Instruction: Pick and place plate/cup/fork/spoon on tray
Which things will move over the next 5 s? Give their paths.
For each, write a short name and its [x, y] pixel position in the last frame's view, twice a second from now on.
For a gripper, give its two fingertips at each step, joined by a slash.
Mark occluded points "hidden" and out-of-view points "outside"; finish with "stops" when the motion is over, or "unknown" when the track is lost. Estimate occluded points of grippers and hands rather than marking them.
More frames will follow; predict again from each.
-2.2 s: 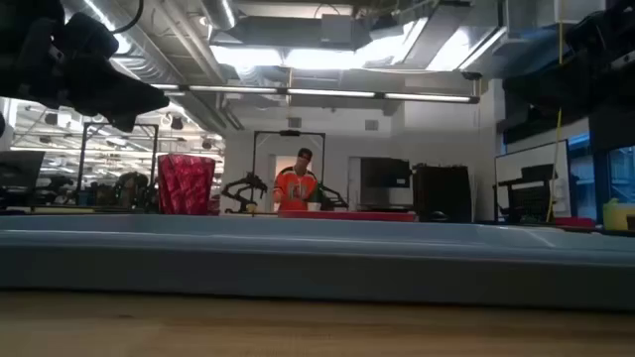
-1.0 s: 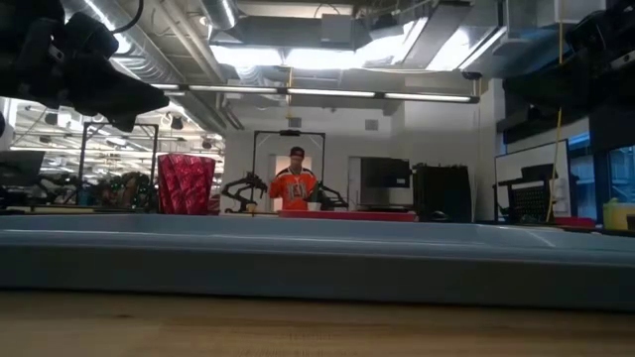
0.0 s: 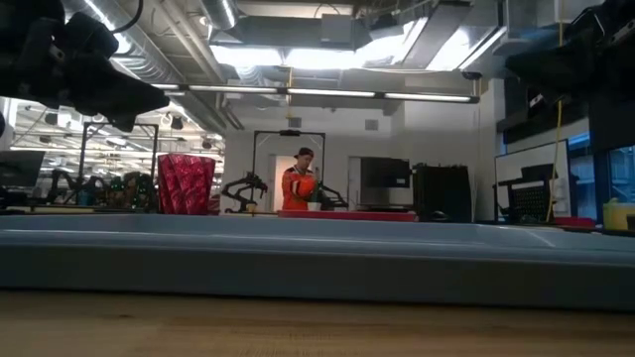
robot's left gripper: [168, 101]/[164, 97] [172, 55]/[169, 49] outside [187, 18]/[182, 11] [213, 61]/[215, 62] [188, 79]/[192, 79] [201, 118]/[205, 119] [205, 129]/[207, 129] [204, 129]/[207, 129] [206, 133]/[209, 133] [204, 156]/[208, 158]

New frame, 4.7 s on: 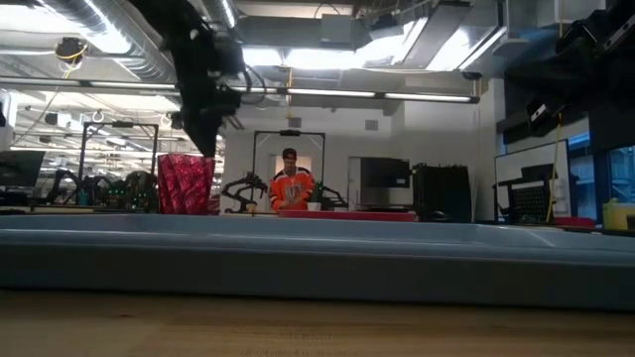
red textured cup: [186, 186] [184, 186] [180, 184] [180, 184] [180, 184] [183, 180] [191, 169] [208, 149] [185, 157] [174, 165] [177, 170]
robot's left gripper: [207, 153]/[211, 153] [202, 158]/[206, 158] [223, 134]/[227, 133] [199, 137]/[202, 138] [183, 154]/[185, 156] [183, 167]/[184, 169] [187, 165]/[187, 166] [216, 121]/[216, 121] [192, 107]/[192, 107] [172, 139]/[172, 139] [179, 139]/[179, 138]

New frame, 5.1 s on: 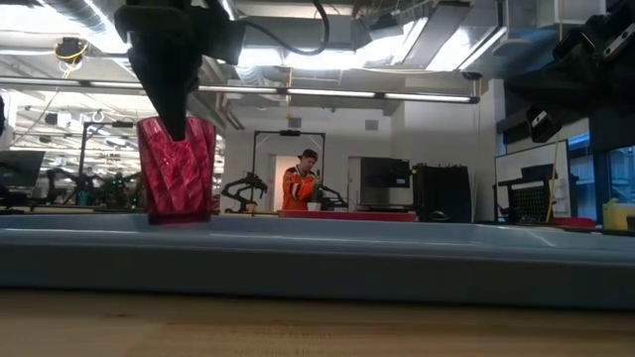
robot's left gripper: [181, 139]/[180, 138] [185, 139]/[184, 138] [185, 139]/[185, 138] [183, 139]/[183, 139] [222, 97]/[221, 96] [242, 75]/[241, 80] [228, 86]/[226, 90] [191, 40]/[191, 36] [175, 73]/[174, 68] [170, 83]/[167, 79] [166, 90]/[161, 87]

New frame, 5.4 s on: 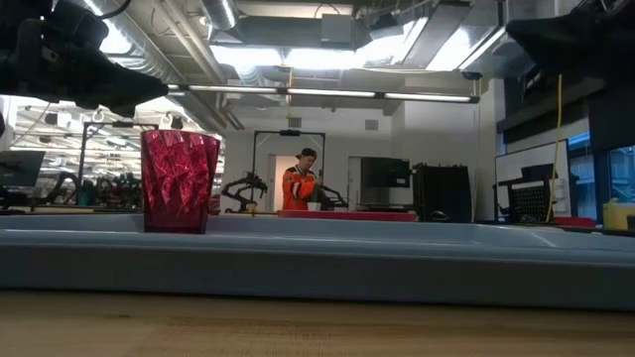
red plastic plate: [346, 217] [346, 217] [346, 217] [346, 217] [346, 217] [346, 217] [346, 217] [350, 214] [372, 215] [371, 199] [370, 182]
robot's right gripper: [500, 34]/[500, 35] [430, 33]/[430, 33] [370, 113]/[371, 113] [357, 165]/[357, 165] [353, 165]/[353, 165] [355, 196]/[356, 197] [360, 210]/[361, 210] [363, 225]/[364, 224] [359, 222]/[359, 222] [342, 189]/[342, 189] [351, 163]/[351, 163]

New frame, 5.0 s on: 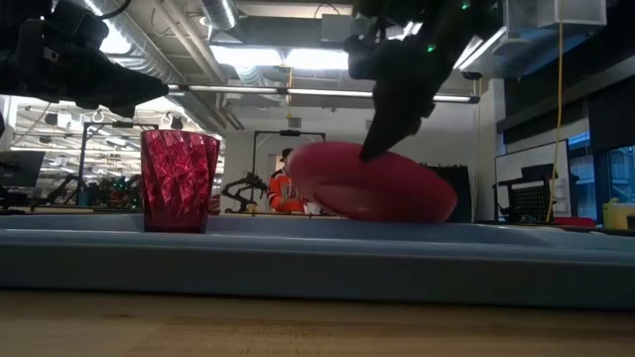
red plastic plate: [370, 182] [363, 173] [343, 162] [343, 155] [339, 171] [338, 167] [311, 182] [309, 219] stops
robot's right gripper: [351, 163]/[351, 163] [360, 149]/[360, 150] [355, 130]/[354, 132] [361, 105]/[359, 109] [349, 141]/[348, 144] [326, 132]/[326, 135] [314, 139]/[312, 151] [336, 120]/[336, 131] [455, 103]/[461, 108] [541, 162]/[555, 165] [569, 205]/[585, 207]

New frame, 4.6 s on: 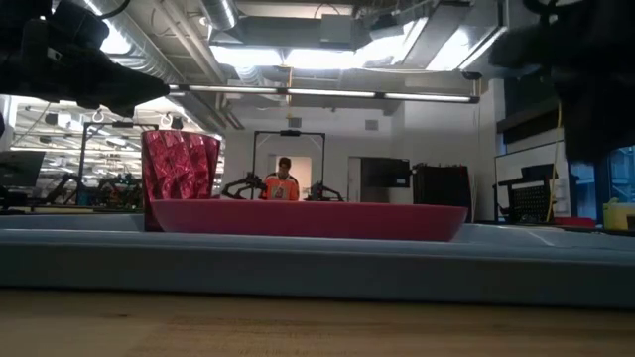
fork with orange handle: [609, 232] [609, 232] [609, 232] [609, 232] [609, 229] [608, 223] [608, 216] [587, 219] [552, 229] [536, 234] [521, 231]
robot's right gripper: [551, 172]/[565, 174] [566, 219]/[582, 224] [597, 225]/[616, 230] [609, 251]/[629, 256] [608, 269]/[628, 272] [609, 273]/[625, 276] [619, 269]/[621, 269] [519, 186]/[519, 187] [482, 240]/[483, 240] [484, 242]/[487, 242] [482, 240]/[490, 242]

